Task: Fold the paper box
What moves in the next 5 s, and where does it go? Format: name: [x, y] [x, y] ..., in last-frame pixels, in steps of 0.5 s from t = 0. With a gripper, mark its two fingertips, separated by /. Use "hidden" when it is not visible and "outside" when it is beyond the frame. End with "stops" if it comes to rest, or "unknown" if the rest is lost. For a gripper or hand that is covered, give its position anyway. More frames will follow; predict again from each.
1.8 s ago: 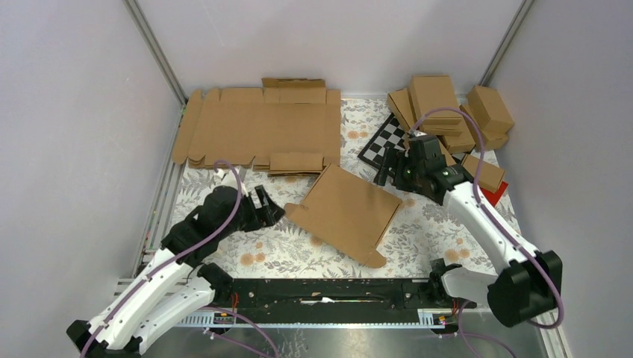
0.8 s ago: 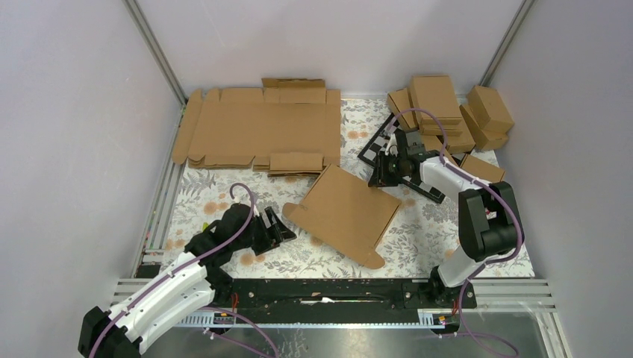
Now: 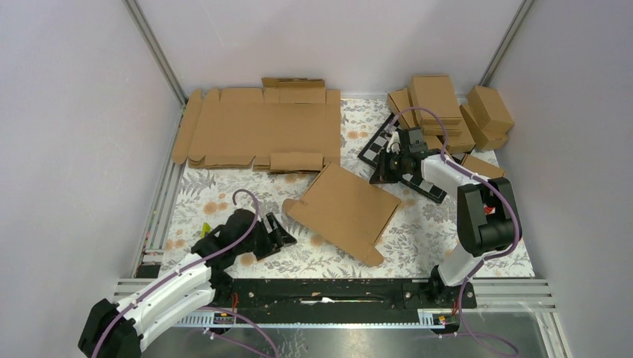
brown cardboard box: [344, 212] [356, 202] [354, 201] [354, 197] [355, 197] [355, 197] [358, 198] [366, 198] [364, 204] [360, 215] [362, 222]
robot's left gripper: [280, 248]/[294, 240] [287, 246]/[299, 237] [334, 224]/[339, 222] [341, 213]/[347, 212] [340, 212]/[346, 212] [339, 212]/[346, 211] [342, 210]/[348, 210] [341, 208]/[348, 208] [298, 178]/[309, 176] [290, 170]/[303, 170] [312, 163]/[322, 173]
robot's right gripper: [372, 182]/[372, 182] [379, 189]/[379, 189] [376, 195]/[376, 195] [367, 205]/[367, 205] [371, 200]/[379, 200] [378, 171]/[404, 171] [342, 194]/[368, 187] [357, 201]/[380, 194] [359, 207]/[378, 199] [359, 219]/[375, 209] [361, 223]/[376, 212]

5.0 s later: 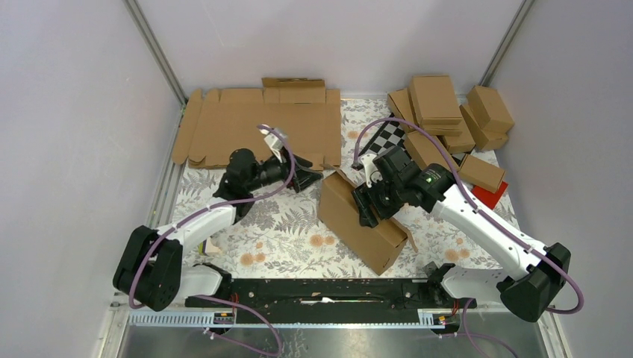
brown cardboard box: [362, 222] [362, 224] [361, 224] [363, 212] stops
robot's left gripper: [313, 163]/[322, 173] [319, 161]/[329, 173] [322, 162]/[327, 169] [326, 164]/[326, 164] [325, 167]/[325, 167] [327, 166]/[327, 166] [327, 169]/[327, 169] [330, 174]/[330, 174] stops
robot's right gripper: [361, 223]/[376, 212] [361, 226]/[377, 214] [361, 226]/[377, 214] [363, 218]/[383, 203] [362, 218]/[384, 203] [363, 217]/[385, 202] [364, 216]/[389, 201] [379, 209]/[410, 203] [407, 225]/[426, 225] [408, 228]/[414, 228] [412, 223]/[416, 224]

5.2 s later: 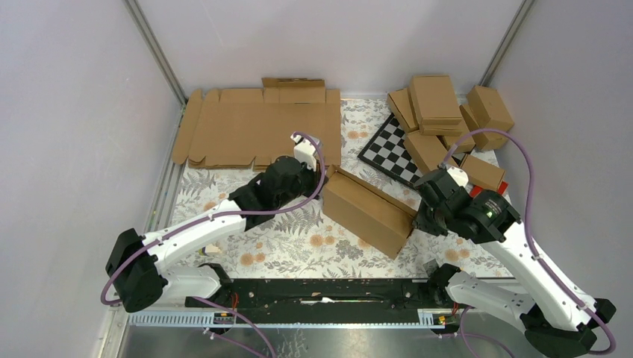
robot's right gripper: [413, 222]/[417, 223] [417, 221]/[418, 221] [416, 221]/[417, 222] [414, 227]/[415, 227] [409, 220]/[420, 226] [419, 221]/[419, 221] [416, 221]/[416, 221] [415, 220]/[415, 220] [413, 220]/[413, 220] [409, 221]/[409, 221] [392, 218]/[414, 221]

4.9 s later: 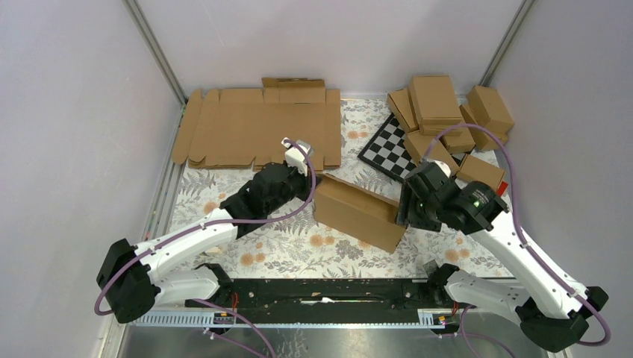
robot's left gripper: [321, 178]/[321, 178] [321, 178]/[321, 178] [321, 178]/[321, 178] [320, 181]/[323, 182] [305, 190]/[316, 195] [322, 167]/[322, 167] [333, 173]/[333, 173] [327, 179]/[327, 179] stops
robot's right gripper: [396, 219]/[416, 223] [382, 208]/[405, 204] [378, 191]/[382, 190] [379, 206]/[380, 206] [379, 207]/[380, 207] [378, 209]/[379, 209] [378, 210]/[379, 209] [378, 210]/[379, 209] [385, 200]/[386, 199] [401, 217]/[402, 217] [406, 212]/[406, 212]

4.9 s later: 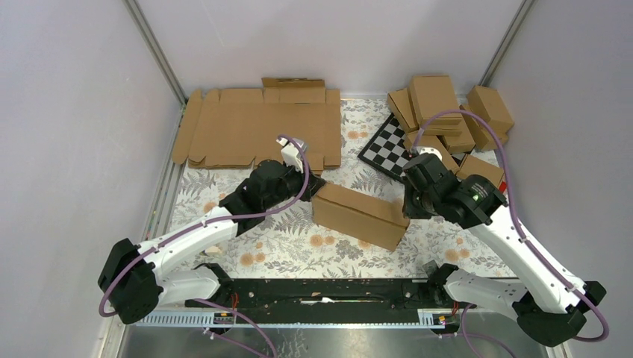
robot's left gripper: [325, 181]/[325, 181] [325, 181]/[325, 181] [325, 181]/[325, 181] [325, 182]/[325, 182] [325, 182]/[325, 182] [325, 181]/[325, 182] [316, 171]/[319, 172] [312, 188]/[312, 188] [311, 185]/[311, 185] [312, 194]/[312, 194] [312, 190]/[312, 190]
robot's right gripper: [404, 209]/[405, 209] [405, 220]/[406, 220] [408, 226]/[409, 226] [407, 216]/[409, 216] [407, 223]/[409, 223] [404, 222]/[406, 222] [403, 222]/[406, 222] [403, 222]/[405, 222] [403, 221]/[405, 221] [402, 221]/[405, 221] [370, 214]/[397, 202]

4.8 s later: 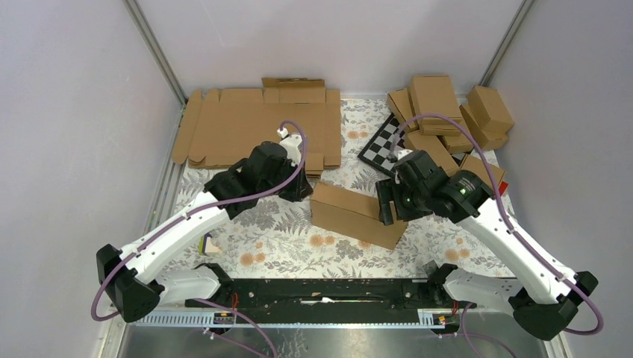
brown cardboard box: [358, 216] [359, 214] [361, 211] [374, 191] [433, 114] [463, 97] stops
robot's left gripper: [312, 190]/[312, 190] [305, 189]/[305, 189] [299, 188]/[299, 188] [293, 190]/[293, 190] [292, 187]/[292, 187] [304, 177]/[304, 177] [301, 177]/[313, 181] [271, 177]/[297, 179] [235, 176]/[264, 175] [218, 176]/[244, 173] [220, 175]/[247, 172]
robot's right gripper: [380, 218]/[405, 212] [360, 214]/[380, 195] [356, 212]/[370, 194] [365, 196]/[381, 181] [416, 116]/[438, 105] [446, 76]/[468, 62] [398, 109]/[419, 93] [399, 155]/[430, 151] [413, 182]/[440, 185] [417, 173]/[444, 177] [415, 172]/[442, 175]

